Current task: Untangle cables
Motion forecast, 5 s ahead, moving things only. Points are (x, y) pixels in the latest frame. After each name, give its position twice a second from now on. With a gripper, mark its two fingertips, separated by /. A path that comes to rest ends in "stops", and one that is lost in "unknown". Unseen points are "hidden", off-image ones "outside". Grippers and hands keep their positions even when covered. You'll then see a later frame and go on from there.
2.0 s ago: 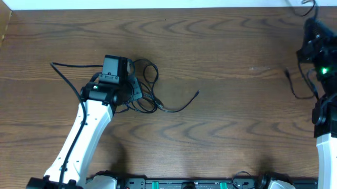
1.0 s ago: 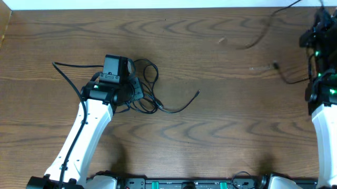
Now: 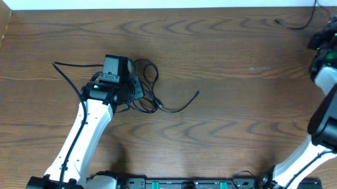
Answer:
single black USB cable: (308, 18) (295, 32) (282, 45) (269, 58) (255, 71) (280, 66) (284, 66) (284, 66) (282, 68) (300, 76) (275, 88)
robot's left gripper: (138, 89)/(139, 89) (138, 89)/(139, 89) (138, 89)/(139, 89) (138, 89)/(139, 89) (138, 89)/(139, 88) (138, 89)/(139, 89) (138, 89)/(139, 89) (137, 89)/(140, 88) (133, 90)/(144, 87) (126, 93)/(150, 86) (126, 93)/(150, 86)
robot's right gripper: (324, 30)/(324, 30) (274, 27)/(274, 27) outside (285, 29)/(285, 29) (239, 45)/(239, 45) (215, 62)/(226, 55) (213, 72)/(228, 64) (223, 85)/(238, 77) (233, 91)/(233, 91) (258, 74)/(258, 74) (211, 99)/(211, 99)

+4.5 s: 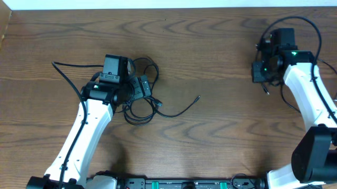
single black USB cable: (300, 76) (275, 88) (250, 100) (250, 101) (250, 101) (250, 101) (249, 101) (247, 85) (220, 71) (216, 66) (245, 65)
robot's right gripper: (258, 74)/(258, 74) (211, 99)/(211, 99) (219, 103)/(219, 103) (267, 109)/(269, 110) (293, 111)/(309, 137) (283, 113)/(285, 139) (280, 122)/(279, 139) (282, 119)/(282, 119) (254, 84)/(254, 84) (258, 66)/(258, 66) (331, 47)/(331, 47)

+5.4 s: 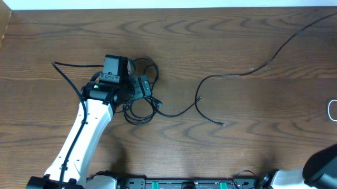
single black USB cable: (269, 63) (253, 67) (237, 70) (234, 71) (234, 71) (234, 71) (237, 70) (258, 52) (266, 45) stops
robot's right gripper: outside (311, 46)/(311, 46) (269, 40)/(286, 52) (246, 55)/(266, 68) (198, 115)/(218, 110) (194, 127)/(201, 120) (201, 126)/(201, 126) (224, 106)/(224, 106) (253, 64)/(253, 64) (246, 62)/(264, 64) (219, 81)/(234, 79)

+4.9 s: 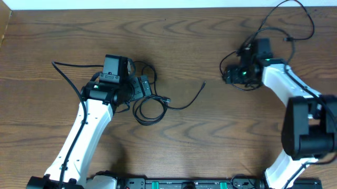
single black USB cable: (267, 45) (267, 45) (269, 55) (270, 64) (270, 64) (270, 64) (270, 64) (270, 64) (270, 63) (272, 61) (281, 54)
robot's right gripper: (223, 77)/(241, 77) (223, 85)/(233, 83) (231, 101)/(231, 101) (245, 101)/(245, 101) (246, 103)/(275, 113) (263, 116)/(276, 139) (271, 117)/(276, 133) (268, 119)/(273, 130) (270, 120)/(270, 120) (279, 108)/(279, 108) (310, 82)/(310, 82)

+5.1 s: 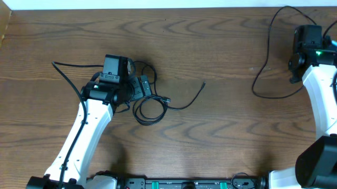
single black USB cable: (283, 53) (291, 40) (294, 45) (296, 59) (271, 72) (279, 68) (285, 64) (286, 62) (274, 61) (270, 66) (270, 68)
robot's right gripper: (317, 74)/(317, 74) (329, 44)/(329, 44) (312, 35)/(312, 35) (334, 56)/(334, 56) (282, 67)/(282, 67) outside outside outside (281, 32)/(281, 32) (266, 45)/(278, 35) (255, 32)/(278, 13)

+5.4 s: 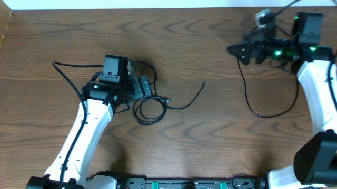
single black USB cable: (270, 68) (270, 68) (271, 68) (273, 68) (279, 71) (295, 84) stops
robot's right gripper: (228, 48)/(243, 38) (200, 82)/(219, 73) (219, 58)/(222, 57) (230, 59)/(230, 59) (264, 52)/(264, 52) (305, 57)/(305, 57) (303, 41)/(303, 41) (258, 94)/(258, 94) (262, 124)/(262, 124) (269, 121)/(269, 121) (262, 128)/(262, 128)

